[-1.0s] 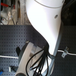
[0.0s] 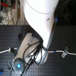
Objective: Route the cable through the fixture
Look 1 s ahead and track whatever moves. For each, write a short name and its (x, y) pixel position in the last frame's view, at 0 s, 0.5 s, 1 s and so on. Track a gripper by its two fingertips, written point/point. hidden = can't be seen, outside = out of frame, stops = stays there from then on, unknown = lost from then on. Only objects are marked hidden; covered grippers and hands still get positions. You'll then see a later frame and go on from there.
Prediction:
white cable: (38, 48) (37, 46) (36, 44)
robot's right gripper: (28, 32)/(28, 32) (25, 28)/(25, 28) (22, 26)/(22, 26)

